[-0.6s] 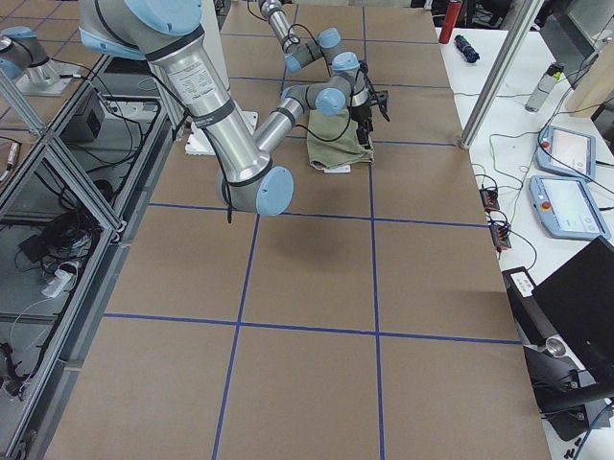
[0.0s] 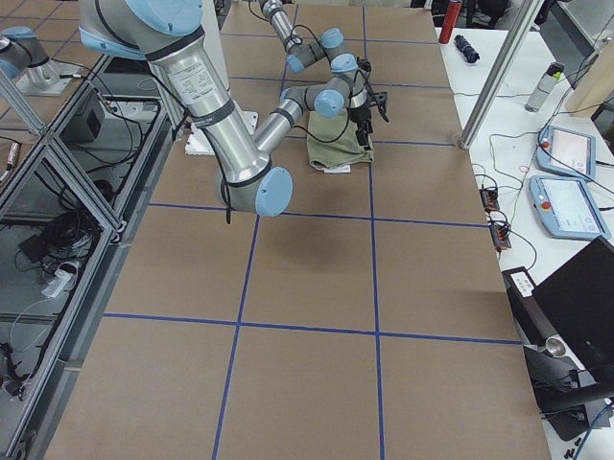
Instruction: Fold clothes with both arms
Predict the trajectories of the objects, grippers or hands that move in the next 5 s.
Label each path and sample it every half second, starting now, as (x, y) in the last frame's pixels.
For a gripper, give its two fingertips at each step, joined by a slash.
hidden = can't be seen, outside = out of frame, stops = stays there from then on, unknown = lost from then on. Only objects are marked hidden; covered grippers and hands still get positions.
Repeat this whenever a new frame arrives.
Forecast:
robot's left gripper: (357, 110)/(362, 114) (360, 113)/(365, 116) (362, 116)/(363, 117) (369, 110)/(369, 110) (375, 106)/(375, 106) (376, 96)/(377, 100) (379, 52)/(374, 62) (383, 2)/(373, 14) outside outside outside
robot's right gripper: (370, 134)/(368, 150) (370, 134)/(368, 150) (370, 134)/(368, 150) (370, 134)/(368, 150) (370, 134)/(368, 150) (372, 134)/(370, 150) (385, 146)/(388, 163) (383, 210)/(395, 233) (350, 275)/(362, 305) (329, 293)/(334, 326) (330, 293)/(332, 326)

